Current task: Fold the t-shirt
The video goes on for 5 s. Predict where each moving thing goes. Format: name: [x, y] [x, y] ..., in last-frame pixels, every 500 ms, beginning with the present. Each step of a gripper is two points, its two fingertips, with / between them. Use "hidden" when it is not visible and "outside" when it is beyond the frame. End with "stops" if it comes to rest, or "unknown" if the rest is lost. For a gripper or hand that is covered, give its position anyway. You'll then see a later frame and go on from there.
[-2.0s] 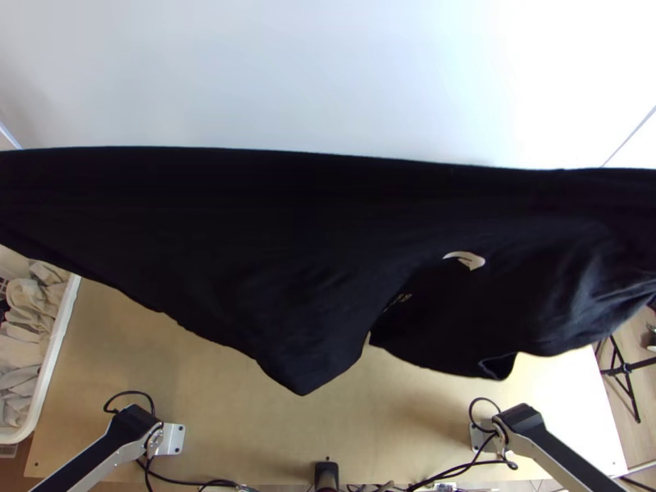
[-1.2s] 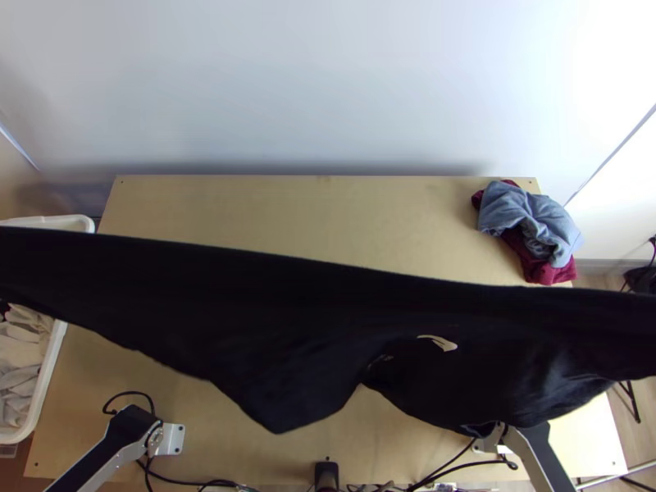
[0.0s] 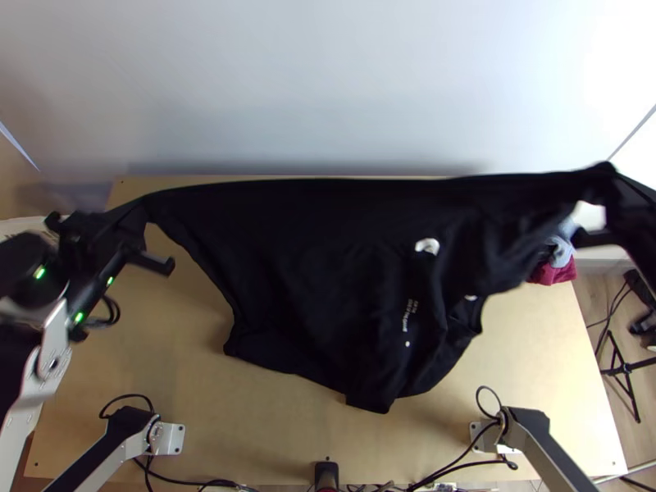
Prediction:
black t-shirt: [359, 272] [349, 267] [340, 261] [338, 255] [335, 245] [333, 246] [331, 249] [330, 254] [330, 263] [330, 267] [330, 271]
robot's left gripper: [148, 195]/[148, 195] [157, 176]/[157, 176] [185, 174]/[185, 174] [204, 173]/[204, 173] [210, 165]/[210, 165] [210, 160]/[210, 160] [212, 175]/[212, 175] [209, 183]/[209, 183] [206, 201]/[206, 201] [210, 222]/[210, 222] [210, 235]/[210, 235]
robot's right gripper: [606, 167]/[607, 167] [523, 145]/[524, 145] [472, 139]/[473, 139] [456, 129]/[457, 129] [450, 123]/[451, 123] [447, 128]/[447, 127] [445, 143]/[445, 143] [449, 162]/[449, 162] [453, 188]/[453, 188] [451, 219]/[452, 219] [449, 236]/[450, 236]

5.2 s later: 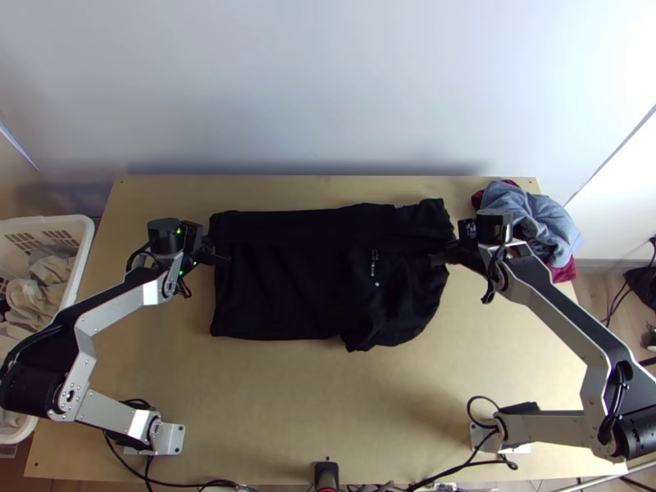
robot's left gripper: [210, 239]/[210, 239] [208, 239]/[208, 239] [208, 243]/[208, 243] [207, 251]/[207, 251] [198, 259]/[220, 266] [189, 300]/[217, 311] [194, 327]/[221, 337] [210, 332]/[226, 338] [218, 331]/[223, 334] [219, 323]/[219, 323] [215, 320]/[215, 320]
robot's right gripper: [449, 242]/[449, 242] [450, 243]/[451, 243] [451, 245]/[452, 245] [452, 251]/[453, 251] [436, 263]/[464, 255] [440, 260]/[477, 252] [441, 268]/[479, 258] [436, 279]/[472, 265] [431, 286]/[466, 270] [402, 346]/[426, 316] [383, 368]/[398, 333]

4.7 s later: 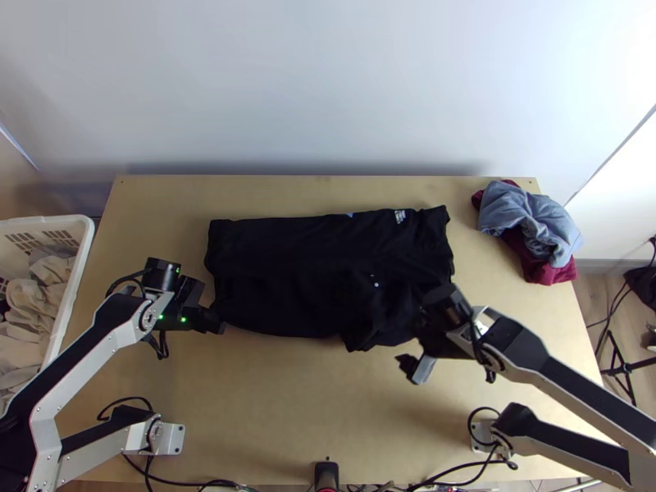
black t-shirt: [331, 276] [331, 276] [331, 275] [331, 271] [330, 263] [331, 254] [332, 246] [332, 242] [332, 237] stops
robot's left gripper: [216, 320]/[216, 320] [214, 319]/[214, 319] [213, 316]/[213, 316] [212, 314]/[212, 314] [204, 295]/[204, 296] [204, 284]/[204, 284] [197, 266]/[197, 266] [195, 240]/[195, 240] [199, 220]/[199, 220] [204, 213]/[204, 213] [208, 213]/[209, 214]
robot's right gripper: [394, 360]/[414, 326] [377, 366]/[390, 331] [378, 347]/[385, 329] [387, 325]/[387, 325] [410, 293]/[410, 293] [424, 259]/[424, 259] [425, 228]/[425, 228] [423, 207]/[423, 207] [426, 200]/[426, 199] stops

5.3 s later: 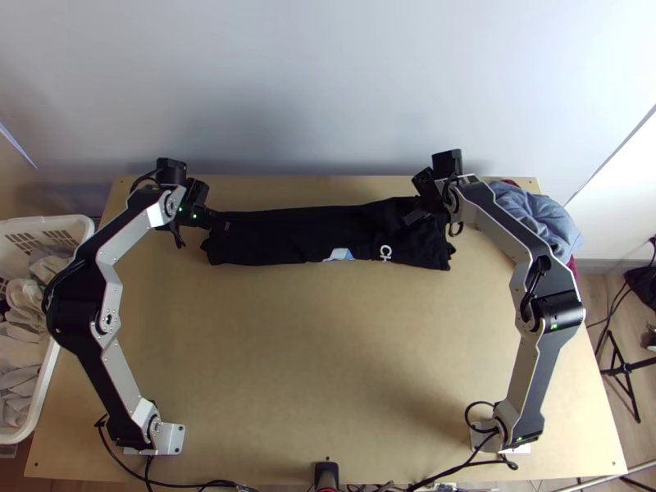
black t-shirt: [331, 235] [331, 235] [331, 235] [331, 235] [331, 235] [331, 235] [331, 234] [332, 232] [336, 227] [345, 222] [362, 223]
robot's left gripper: [212, 220]/[212, 220] [198, 226]/[222, 234] [189, 231]/[215, 234] [196, 235]/[221, 237] [209, 239]/[230, 241] [224, 247]/[225, 247] [222, 243]/[223, 243] [226, 223]/[226, 223] [247, 190]/[248, 190] [284, 182]/[285, 182] [324, 188]/[325, 188]
robot's right gripper: [421, 201]/[421, 200] [409, 210]/[436, 192] [402, 192]/[434, 173] [385, 209]/[415, 186] [380, 221]/[408, 198] [376, 226]/[404, 203] [367, 242]/[392, 219] [364, 250]/[388, 228] [365, 253]/[389, 233] [366, 237]/[393, 216] [413, 200]/[448, 182]

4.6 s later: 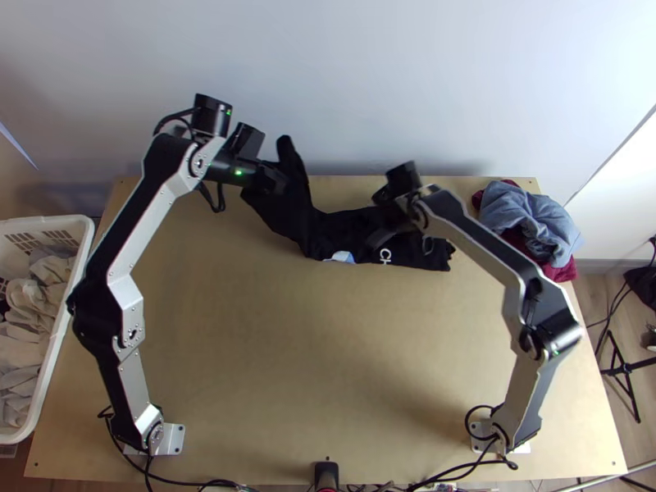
black t-shirt: [346, 221] [364, 223] [378, 226] [385, 230] [387, 232] stops
robot's left gripper: [290, 183]/[290, 183] [330, 188]/[331, 188] [369, 201]/[370, 202] [399, 212]/[399, 213] [411, 224]/[422, 236] [379, 193]/[403, 216] [279, 178]/[308, 201] [250, 197]/[279, 219] [250, 200]/[279, 224] [239, 204]/[268, 227] [226, 205]/[257, 228]
robot's right gripper: [368, 232]/[395, 211] [421, 199]/[457, 181] [455, 206]/[496, 190] [471, 219]/[514, 203] [474, 228]/[517, 212] [457, 234]/[497, 216] [381, 208]/[413, 186] [368, 220]/[395, 201] [411, 238]/[441, 226] [417, 229]/[449, 212] [386, 259]/[408, 226]

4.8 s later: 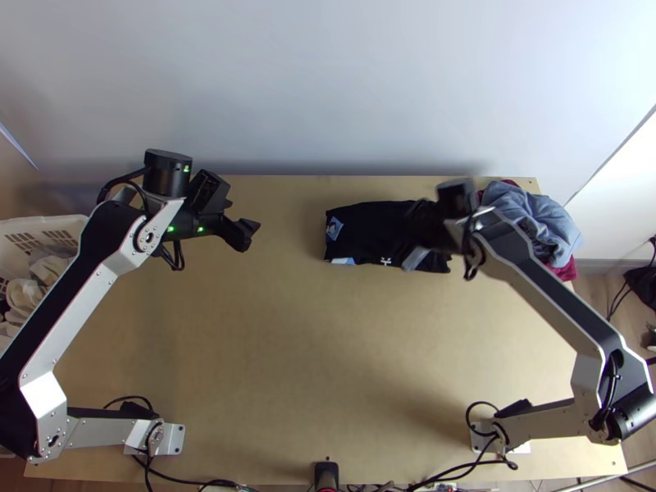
black t-shirt: [388, 235] [388, 235] [388, 235] [388, 234] [388, 234] [450, 201] [512, 168] [574, 135] [580, 169] [533, 207] [531, 208]
robot's left gripper: [230, 204]/[260, 227] [220, 208]/[250, 231] [215, 210]/[246, 232] [213, 211]/[243, 233] [209, 211]/[240, 233] [209, 213]/[239, 234] [199, 219]/[231, 239] [187, 222]/[220, 241] [171, 230]/[205, 249] [155, 242]/[190, 259] [152, 245]/[188, 259]
robot's right gripper: [392, 245]/[418, 216] [384, 273]/[399, 238] [385, 276]/[396, 242] [390, 270]/[401, 238] [392, 252]/[395, 245] [398, 210]/[401, 206] [460, 164]/[465, 161] [589, 143]/[596, 141] [593, 174]/[599, 173] [533, 219]/[543, 216] [521, 222]/[561, 216]

